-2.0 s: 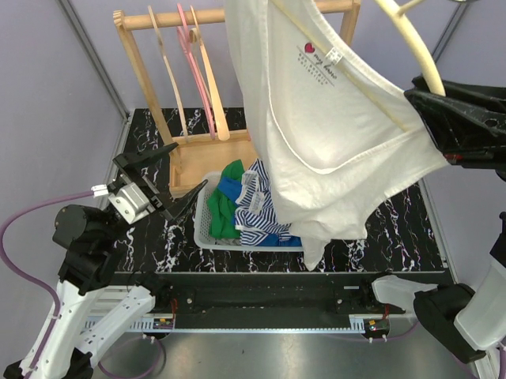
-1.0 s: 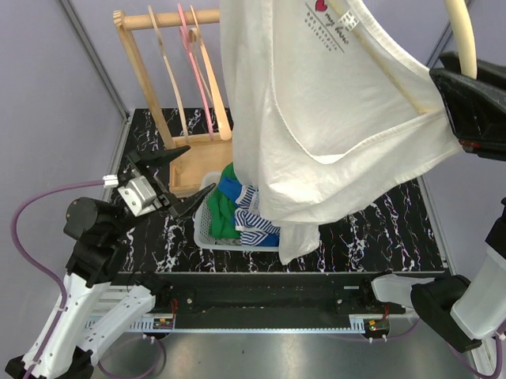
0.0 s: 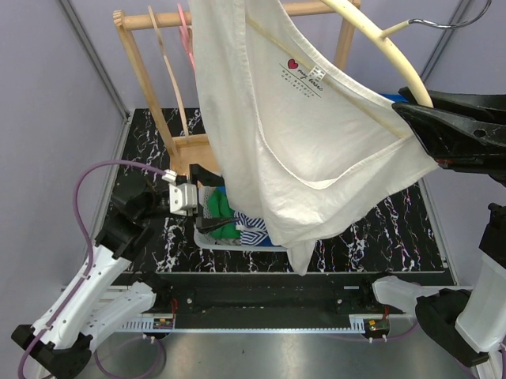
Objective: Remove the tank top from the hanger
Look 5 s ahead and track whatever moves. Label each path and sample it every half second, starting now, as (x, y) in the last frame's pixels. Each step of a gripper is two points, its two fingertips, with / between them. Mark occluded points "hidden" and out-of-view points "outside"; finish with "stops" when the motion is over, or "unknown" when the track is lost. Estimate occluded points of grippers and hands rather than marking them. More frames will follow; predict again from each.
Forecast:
white tank top: (296, 130) (290, 136) (289, 138) (283, 138) (280, 160) (279, 194) (276, 210) (276, 211) (276, 213) (276, 216) (272, 203)
cream hanger with metal hook: (352, 51) (349, 53) (346, 48) (337, 49) (315, 85) (291, 144) (282, 171) (281, 168) (279, 166) (276, 168) (263, 146)
robot's left gripper: (238, 184)/(241, 216) (231, 169)/(231, 169) (200, 132)/(201, 132) (186, 116)/(186, 117) (219, 171)/(220, 173) (218, 176)/(230, 208) (191, 153)/(210, 196) (256, 133)/(261, 175) (272, 140)/(275, 157) (274, 150)/(274, 151) (257, 121)/(257, 122)
robot's right gripper: (400, 88)/(402, 85) (395, 93)/(397, 90) (394, 88)/(396, 85) (387, 85)/(388, 82) (351, 117)/(352, 115) (315, 162)/(315, 161) (315, 179)/(316, 177) (311, 174)/(311, 172) (313, 173)/(313, 171) (310, 173)/(311, 170) (325, 146)/(336, 133)

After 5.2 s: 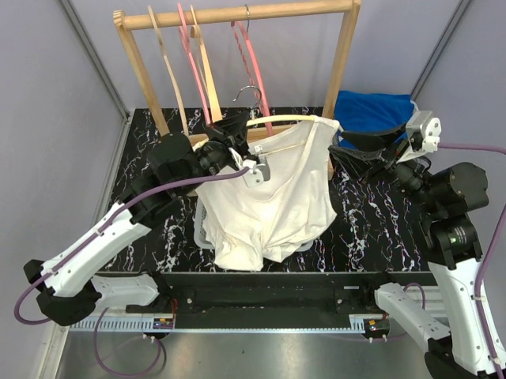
white tank top: (269, 196) (264, 195) (262, 196) (261, 197) (261, 197) (259, 196) (247, 191) (241, 186) (242, 198) (243, 211) (244, 217)
cream hanger with metal hook: (257, 133) (252, 133) (252, 136) (253, 138) (253, 139) (233, 145) (218, 118) (235, 79) (245, 124) (254, 168) (260, 188)
robot's left gripper: (247, 115)/(247, 116) (239, 115)/(239, 116) (240, 117)/(241, 118) (244, 119)/(244, 121) (244, 120)/(244, 121) (214, 124)/(214, 126) (192, 94)/(193, 95) (210, 60)/(211, 61) (228, 74)/(228, 75) (245, 144)/(245, 146) (254, 160)/(254, 161)
robot's right gripper: (330, 144)/(341, 132) (312, 147)/(319, 141) (311, 139)/(314, 136) (297, 139)/(298, 138) (320, 138)/(320, 138) (349, 130)/(349, 130) (307, 114)/(307, 114) (306, 131)/(306, 131) (299, 175)/(317, 154) (335, 169)/(352, 131) (290, 175)/(294, 151)

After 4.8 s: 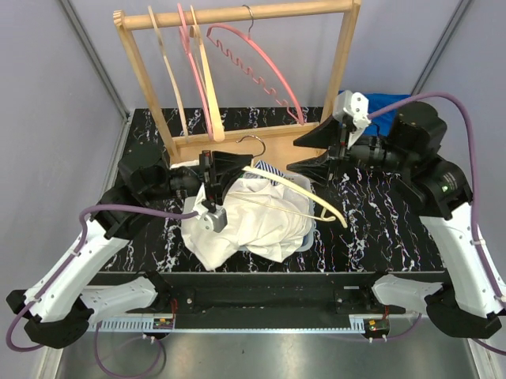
white tank top: (244, 216) (245, 218) (245, 218) (245, 218) (245, 217) (247, 216) (248, 215) (249, 214) (249, 212) (248, 207) (245, 200)
cream hanger with metal hook: (259, 189) (264, 186) (268, 184) (270, 180) (275, 180) (285, 177) (294, 171) (296, 172) (298, 176) (308, 185) (328, 198)
robot's left gripper: (252, 160)/(252, 161) (260, 158)/(260, 159) (266, 157)/(266, 158) (266, 155)/(265, 156) (267, 143)/(267, 158) (219, 129)/(237, 167) (211, 173)/(228, 207) (224, 179)/(231, 191) (236, 180)/(236, 180) (222, 142)/(222, 142) (220, 123)/(220, 123)
robot's right gripper: (289, 166)/(294, 143) (289, 182)/(291, 161) (288, 186)/(291, 169) (289, 185)/(293, 171) (295, 177)/(295, 177) (311, 182)/(311, 182) (320, 174)/(320, 174) (320, 177)/(320, 177) (323, 181)/(323, 181) (334, 191)/(334, 191) (355, 212)/(355, 212)

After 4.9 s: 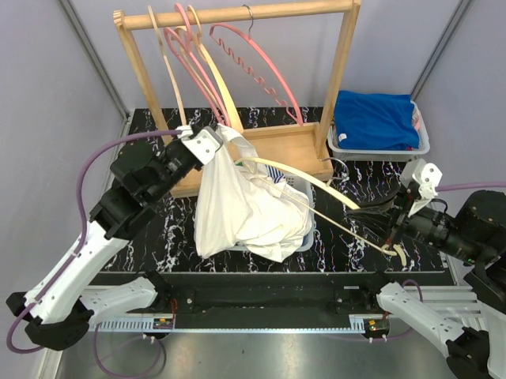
white tank top: (245, 203) (246, 192) (250, 200) (254, 210) (254, 213) stops
cream hanger with metal hook: (323, 197) (340, 201) (360, 173) (370, 147) (352, 136) (336, 101) (325, 74) (315, 51) (314, 57) (316, 63) (318, 69)
robot's left gripper: (216, 125)/(216, 125) (243, 79)/(243, 79) (247, 183)/(247, 183) (246, 215)/(247, 217) (243, 207)/(247, 235) (228, 146)/(244, 181) (183, 120)/(214, 153) (185, 126)/(216, 156) (184, 127)/(216, 155) (159, 107)/(198, 126) (101, 88)/(145, 97)
robot's right gripper: (349, 206)/(349, 206) (370, 219)/(370, 219) (396, 202)/(396, 202) (382, 158)/(382, 158) (364, 141)/(364, 141) (336, 107)/(336, 107) (324, 64)/(324, 64) (322, 50)/(322, 50) (318, 60)/(318, 60) (307, 91)/(335, 85) (352, 139)/(385, 129)

